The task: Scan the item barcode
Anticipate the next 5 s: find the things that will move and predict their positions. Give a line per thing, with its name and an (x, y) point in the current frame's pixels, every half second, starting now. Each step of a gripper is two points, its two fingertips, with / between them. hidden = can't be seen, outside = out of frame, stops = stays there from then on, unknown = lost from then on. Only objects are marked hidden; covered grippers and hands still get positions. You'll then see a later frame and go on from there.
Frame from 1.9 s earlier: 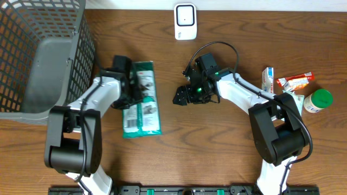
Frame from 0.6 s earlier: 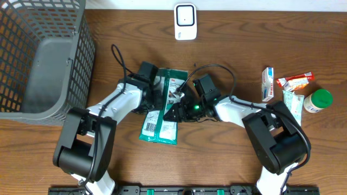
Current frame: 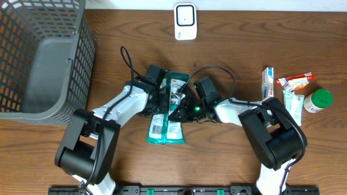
green and white 3M packet: (170, 107) (185, 91) (217, 54) (191, 4) (177, 5) (171, 4) (175, 5) (173, 9) (186, 11) (209, 28) (232, 67)
robot's left gripper: (154, 111)/(165, 110) (119, 82)/(135, 76) (95, 88)/(115, 77) (95, 93)/(118, 80) stops
robot's right gripper: (170, 118)/(170, 118) (185, 109)/(185, 109) (221, 72)/(221, 72) (204, 38)/(204, 38) (180, 5)/(180, 5) (177, 11)/(177, 11) (180, 4)/(180, 4) (181, 17)/(181, 17) (180, 15)/(180, 15) (219, 31)/(219, 31) (237, 82)/(237, 82)

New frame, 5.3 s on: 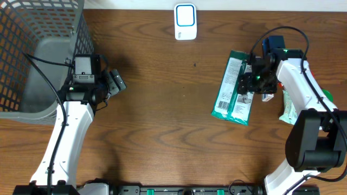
robot's right gripper: (238, 91)/(256, 91) (237, 81)/(262, 81) (237, 81)/(262, 81) (237, 81)/(262, 80) (257, 70)/(291, 65) (286, 136)/(334, 127) (276, 171)/(321, 164) (271, 112)/(316, 106) (245, 112)/(275, 106) stops

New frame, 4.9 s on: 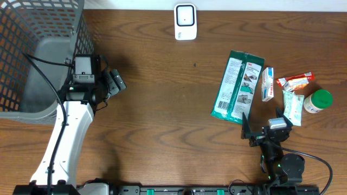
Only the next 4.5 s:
robot's left gripper: (95, 93)/(118, 80) (68, 93)/(97, 80) (60, 138)/(90, 126) (43, 109)/(78, 111) (74, 103)/(101, 101) (86, 114)/(110, 108) stops

